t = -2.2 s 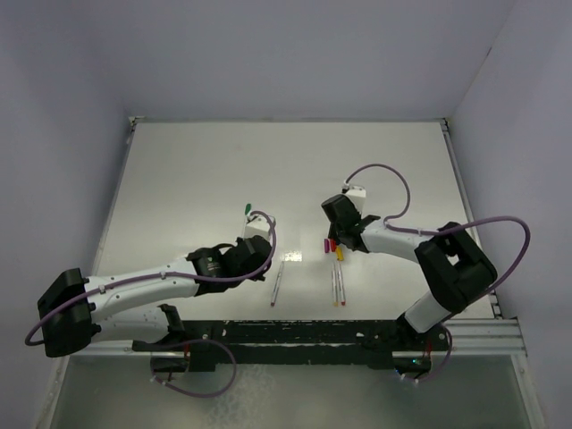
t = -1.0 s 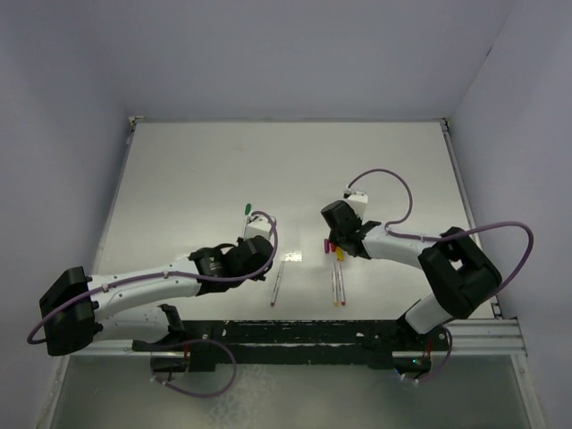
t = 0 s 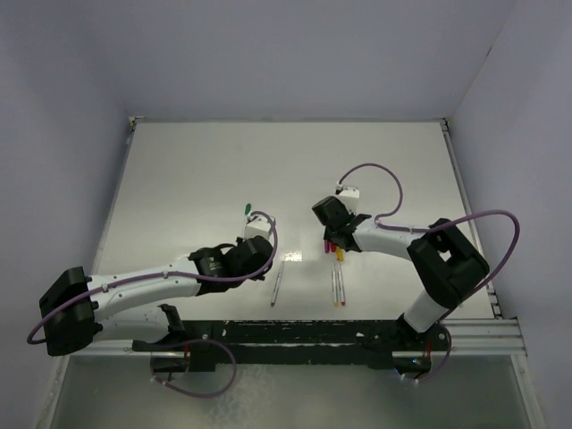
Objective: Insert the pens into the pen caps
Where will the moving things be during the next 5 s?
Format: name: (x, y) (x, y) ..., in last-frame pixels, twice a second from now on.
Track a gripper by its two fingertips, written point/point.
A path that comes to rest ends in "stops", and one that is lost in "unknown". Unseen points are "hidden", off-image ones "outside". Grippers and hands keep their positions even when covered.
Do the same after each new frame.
purple pen cap: (326, 246) (315, 246) (303, 243) stops
red pen cap: (333, 244) (321, 245) (314, 243) stops
robot's left gripper: (261, 262)/(261, 262) (261, 262)/(261, 262) (260, 261)/(260, 261) (261, 262)/(261, 262) (286, 261)/(286, 261) (308, 262)/(308, 262) (314, 259)/(314, 259) stops
robot's right gripper: (332, 234)/(339, 235) (334, 237)/(335, 237) (335, 236)/(336, 236) (342, 224)/(342, 224) (331, 209)/(331, 209) (319, 195)/(319, 195) (316, 196)/(316, 196) (318, 199)/(318, 199) (319, 200)/(319, 200) stops

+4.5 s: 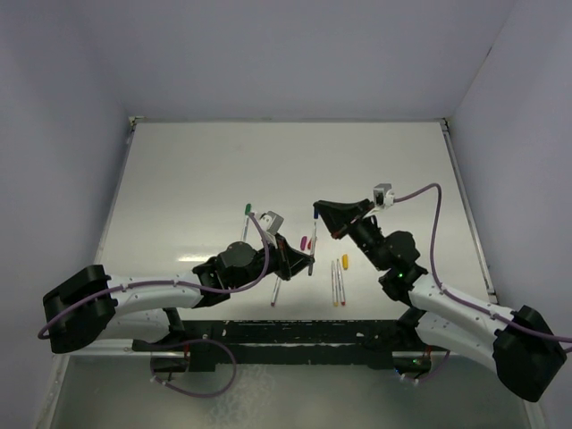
white pen with blue tip: (313, 248) (313, 247) (313, 247) (314, 246) (311, 241) (306, 238) (298, 237) (293, 237) (280, 216) hidden (261, 225)
blue pen cap: (316, 213) (316, 215) (316, 221) (316, 223) (314, 223) (308, 219) (299, 218) (294, 219) (274, 193) (261, 186) hidden
robot's left gripper: (313, 258)/(313, 258) (313, 257)/(313, 257) (313, 257)/(313, 257) (314, 254)/(314, 254) (312, 249)/(312, 249) (307, 243)/(307, 243) (299, 241)/(299, 241) (294, 241)/(294, 241) (279, 223)/(279, 223) (260, 217)/(260, 217) (263, 229)/(263, 229)
robot's right gripper: (317, 201)/(317, 201) (317, 204)/(317, 204) (317, 210)/(317, 209) (317, 213)/(317, 213) (314, 214)/(314, 213) (307, 212)/(307, 212) (297, 212)/(297, 212) (293, 213)/(294, 212) (296, 211)/(306, 206) (318, 223)/(332, 221) (331, 234)/(346, 234)

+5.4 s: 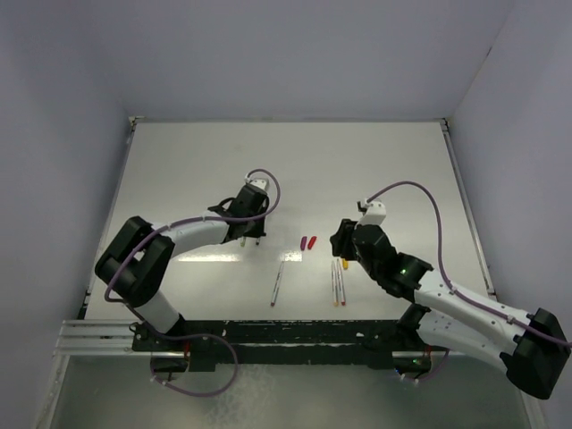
robot's left gripper: (261, 230)/(261, 230) (255, 231)/(257, 231) (253, 232)/(258, 232) (259, 214)/(266, 214) (267, 254)/(274, 256) (273, 277)/(283, 282) (271, 279)/(282, 283) (269, 281)/(279, 285) (266, 279)/(274, 282) (266, 278)/(272, 280) (267, 283)/(267, 283)
robot's right gripper: (332, 237)/(346, 237) (330, 238)/(344, 238) (330, 238)/(344, 238) (331, 239)/(345, 239) (339, 237)/(359, 238) (341, 238)/(360, 240) stops

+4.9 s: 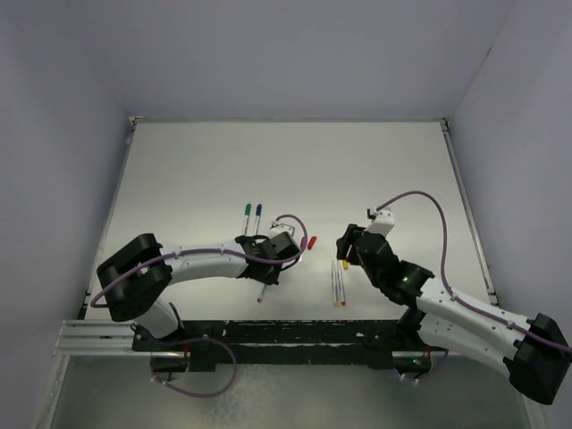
white pen with purple tip: (268, 280) (260, 289) (260, 281) (258, 282) (258, 284) (258, 285) (258, 285) (258, 286) (258, 287) (258, 287) (262, 282)
robot's right gripper: (338, 240)/(356, 242) (331, 235)/(345, 234) (308, 224)/(311, 224) (297, 230)/(305, 229) (298, 235)/(307, 233) (299, 239)/(308, 237) (298, 238)/(307, 236) (300, 242)/(306, 241) (301, 243)/(306, 242) (299, 241)/(303, 240) (300, 240)/(300, 240)

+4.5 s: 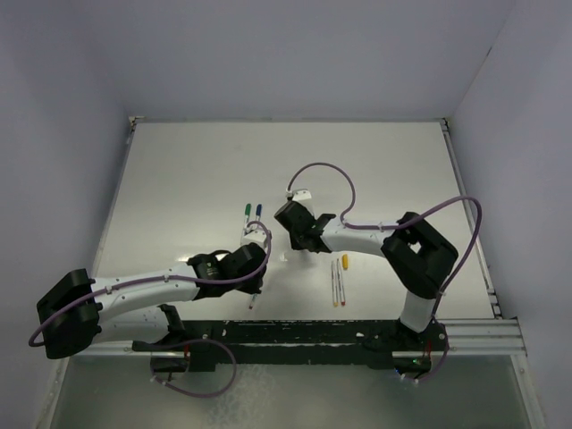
white pen with purple tip: (258, 287) (262, 281) (268, 276) (289, 268) (304, 260) (305, 256) (306, 255) (306, 254) (306, 253) (304, 251) (303, 249)
robot's left gripper: (261, 283)/(261, 283) (261, 283)/(261, 283) (269, 274)/(269, 274) (295, 263)/(295, 263) (309, 256)/(309, 256) (307, 254)/(307, 254) (307, 253)/(307, 253) (307, 252)/(307, 252) (307, 252)/(307, 252) (306, 249)/(306, 249) (304, 245)/(304, 245)
robot's right gripper: (299, 241)/(302, 240) (300, 240)/(300, 240) (302, 225)/(302, 225) (312, 218)/(312, 218) (312, 213)/(312, 213) (316, 215)/(316, 214) (314, 215)/(314, 215) (312, 216)/(312, 216) (310, 218)/(310, 218) (309, 220)/(309, 220) (305, 225)/(305, 225)

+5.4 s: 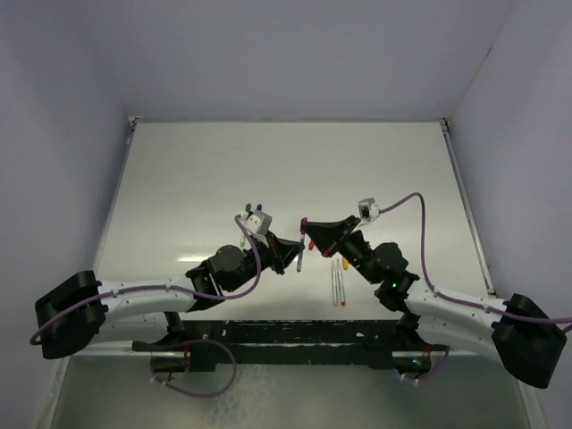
white pen with purple tip: (301, 247) (297, 244) (294, 242) (286, 233) (277, 229) (274, 227) stops
purple pen cap: (303, 225) (302, 224) (298, 223) (289, 213) (280, 208) hidden hidden hidden hidden hidden hidden
robot's left gripper: (303, 242)/(303, 242) (298, 238)/(298, 238) (295, 236)/(295, 236) (289, 225)/(289, 225) (278, 227)/(278, 227) (268, 227)/(268, 227) (271, 222)/(271, 222) (273, 223)/(274, 223) (270, 222)/(275, 223) (268, 214)/(275, 214) (277, 216)/(285, 217)
robot's right gripper: (303, 225)/(303, 225) (302, 225)/(302, 225) (297, 224)/(297, 223) (297, 224)/(305, 221) (329, 218)/(342, 215) (338, 231)/(352, 230) (338, 233)/(352, 233) (337, 237)/(350, 236) (336, 238)/(350, 238) (342, 242)/(353, 241) (351, 260)/(357, 260)

